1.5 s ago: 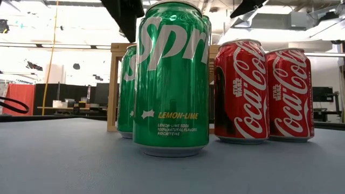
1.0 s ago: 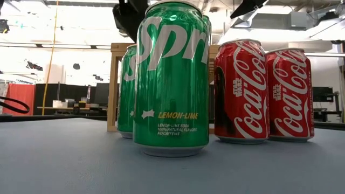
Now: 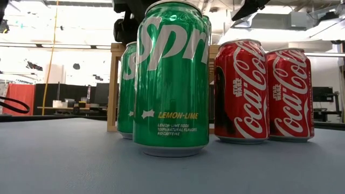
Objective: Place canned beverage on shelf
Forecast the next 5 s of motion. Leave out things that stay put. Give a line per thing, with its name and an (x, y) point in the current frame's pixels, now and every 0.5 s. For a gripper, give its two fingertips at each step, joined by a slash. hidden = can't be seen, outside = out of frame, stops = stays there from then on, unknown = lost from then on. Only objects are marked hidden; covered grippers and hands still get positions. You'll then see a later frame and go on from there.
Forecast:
green Sprite can: (141, 89) (142, 61) (144, 33) (146, 11) hidden hidden hidden hidden hidden hidden hidden
robot's left gripper: (157, 54)/(171, 34) (157, 47)/(167, 30) (158, 13)/outside outside outside (176, 5)/outside (181, 14)/(181, 6) (183, 15)/(182, 7) (182, 16)/(181, 9) outside outside

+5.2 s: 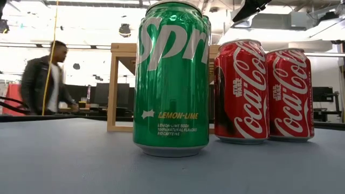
green Sprite can: (171, 79) (171, 79) (171, 79) (171, 79) (171, 79) (171, 79) (171, 79) (171, 79) (171, 79) (168, 76) (164, 57)
robot's left gripper: outside outside outside outside outside outside outside (203, 11)/outside (194, 31)/outside (196, 31)/outside (195, 9)/outside
robot's right gripper: (233, 20)/(233, 21) (232, 24)/(232, 24) (230, 29)/(230, 29) stops

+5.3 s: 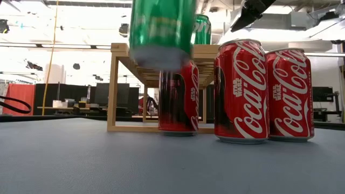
green Sprite can: (163, 11) (151, 1) (140, 5) (143, 14) (143, 24) (143, 29) (145, 32) stops
robot's left gripper: outside outside outside outside (148, 9)/outside (151, 13)/(148, 3) (152, 19)/(149, 9) (154, 20)/(151, 9) (153, 22)/(151, 9) (156, 16)/(153, 3) outside
robot's right gripper: (231, 31)/(231, 31) (233, 33)/(233, 33) (235, 35)/(235, 35) (235, 35)/(235, 36) stops

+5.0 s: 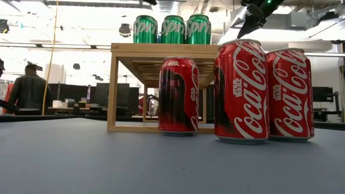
red Coca-Cola can: (178, 96) (178, 96) (178, 96) (178, 96) (178, 96) (178, 96) (178, 96) (188, 94) (192, 94) stops
robot's left gripper: outside outside outside outside (205, 19)/outside (203, 33)/(201, 20) (204, 46)/(202, 33) (188, 32)/(183, 15) (196, 20)/(195, 10) (205, 37)/(195, 18) (207, 44)/(196, 28)

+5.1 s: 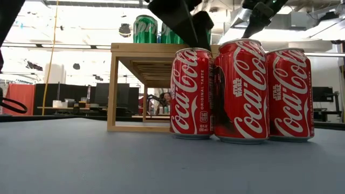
red Coca-Cola can: (192, 94) (191, 94) (185, 93) (176, 93) (176, 93) (170, 92) (173, 93) (173, 93) (174, 93) (175, 92) (171, 92)
robot's left gripper: (214, 46)/(204, 32) (219, 53)/(214, 37) (202, 54)/(193, 37) (198, 57)/(189, 40) (193, 57)/(185, 41) (196, 51)/(192, 39) (199, 47)/(195, 23) (185, 46)/(187, 30) (187, 54)/(195, 35) (190, 57)/(198, 40) (196, 51)/(203, 36)
robot's right gripper: (241, 39)/(241, 40) (241, 39)/(241, 40) (241, 39)/(241, 40) (241, 39)/(241, 40) (241, 39)/(241, 40) (241, 39)/(241, 40) (241, 39)/(241, 40) (241, 39)/(241, 40) (243, 49)/(243, 50) stops

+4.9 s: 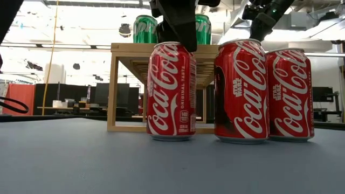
red Coca-Cola can: (171, 92) (171, 92) (171, 92) (171, 92) (171, 92) (171, 92) (172, 91) (175, 70) (180, 36) (186, 7) (194, 4)
robot's left gripper: (196, 51)/(203, 36) (217, 38)/(218, 17) (186, 34)/(164, 8) (191, 35)/(169, 16) (196, 34)/(169, 13) (201, 49)/(170, 32) (210, 54)/(175, 44) (203, 71)/(179, 62) (199, 40)/(188, 19) outside outside

